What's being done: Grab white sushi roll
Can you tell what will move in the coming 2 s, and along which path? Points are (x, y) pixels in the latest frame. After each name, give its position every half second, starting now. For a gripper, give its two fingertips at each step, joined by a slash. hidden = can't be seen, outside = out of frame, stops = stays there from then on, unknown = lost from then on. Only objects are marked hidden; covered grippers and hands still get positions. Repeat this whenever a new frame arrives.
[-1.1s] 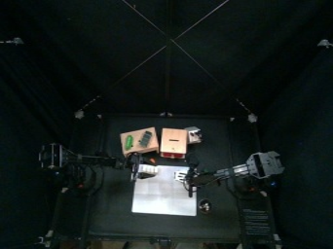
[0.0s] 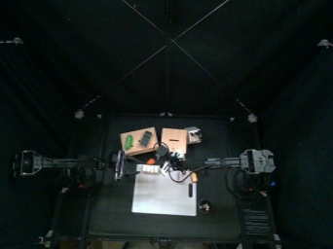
left gripper: (141, 172)/(143, 162) (140, 173)/(141, 162) (138, 173)/(139, 163) (133, 171)/(133, 161) (131, 165)/(130, 155)
right gripper: (163, 175)/(162, 166) (158, 175)/(158, 165) (153, 176)/(154, 164) stops

